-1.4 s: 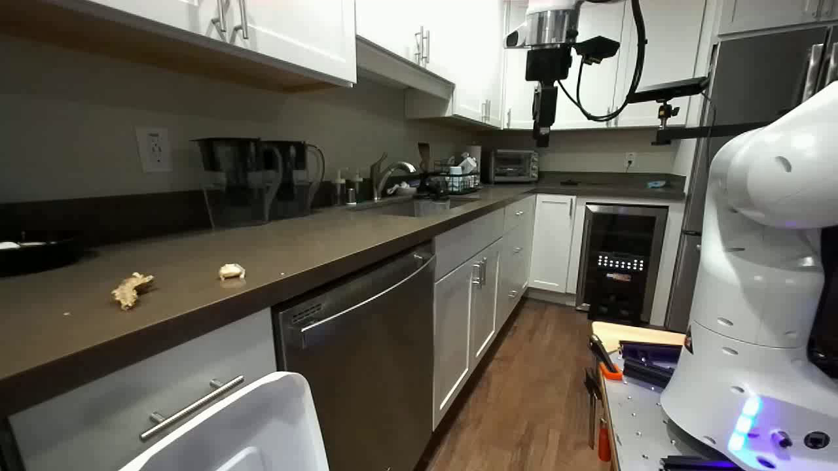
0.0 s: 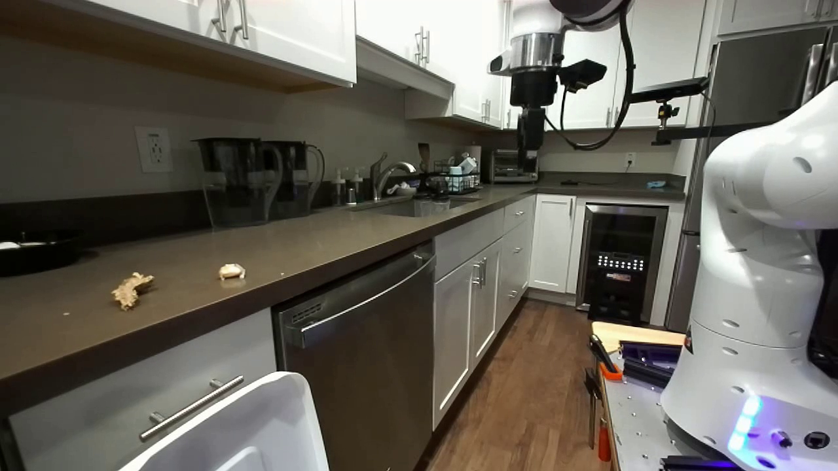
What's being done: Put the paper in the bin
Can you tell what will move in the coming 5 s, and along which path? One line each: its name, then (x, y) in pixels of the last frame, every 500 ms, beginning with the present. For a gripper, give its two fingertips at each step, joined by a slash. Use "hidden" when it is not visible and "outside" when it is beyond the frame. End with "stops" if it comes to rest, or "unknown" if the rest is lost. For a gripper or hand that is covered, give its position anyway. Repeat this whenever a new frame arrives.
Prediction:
gripper: (523, 168)/(529, 173) (458, 209)/(459, 214) (423, 241)/(421, 251) (388, 242)/(381, 253) (342, 251)/(335, 267) (292, 238)/(281, 256) (266, 245)/(254, 263) (264, 246)/(252, 263) (251, 242)/(237, 258) (239, 260)/(223, 277) (229, 269)/(220, 280)

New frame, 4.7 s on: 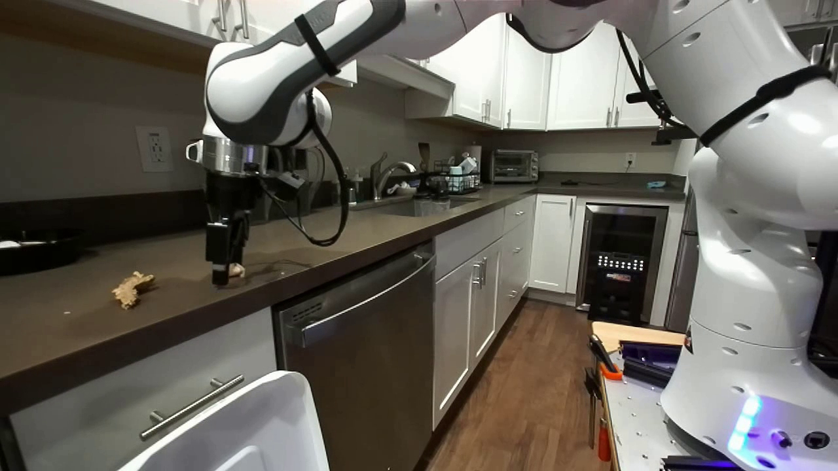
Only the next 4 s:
small crumpled paper ball: (232, 272) (232, 272) (232, 272) (232, 272) (226, 264) (217, 230) (227, 199) hidden hidden
gripper: (235, 268)/(221, 283) (232, 263)/(222, 276) (237, 253)/(227, 267) (239, 266)/(233, 276) (234, 270)/(231, 274) (218, 230)/(215, 233) (243, 201)/(241, 202) (274, 233)/(273, 235) (291, 260)/(293, 271)

